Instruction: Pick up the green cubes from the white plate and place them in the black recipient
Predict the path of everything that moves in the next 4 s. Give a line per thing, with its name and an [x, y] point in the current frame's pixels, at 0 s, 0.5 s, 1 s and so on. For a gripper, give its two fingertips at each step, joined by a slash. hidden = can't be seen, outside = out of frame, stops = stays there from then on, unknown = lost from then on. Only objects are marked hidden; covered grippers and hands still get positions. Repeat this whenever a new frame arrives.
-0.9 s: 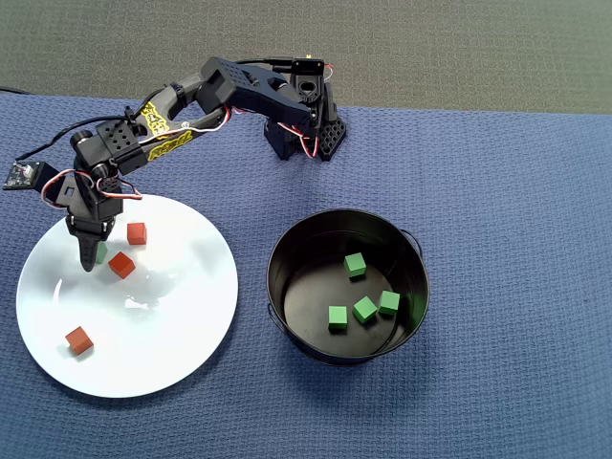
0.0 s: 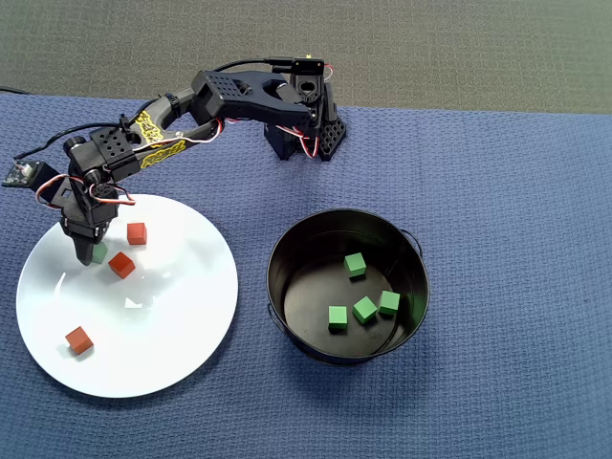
green cube: [97, 252] [93, 243] [92, 215] [189, 226] [315, 267] [307, 292] [301, 312] stops
gripper: [98, 242]/[91, 255] [96, 241]/[95, 244] [71, 199]/[69, 201] [200, 235]/[199, 237] [318, 262]/[318, 264] [326, 234]/[330, 251] [299, 188]/[300, 189] [292, 196]/[292, 196] [293, 198]/[293, 198]

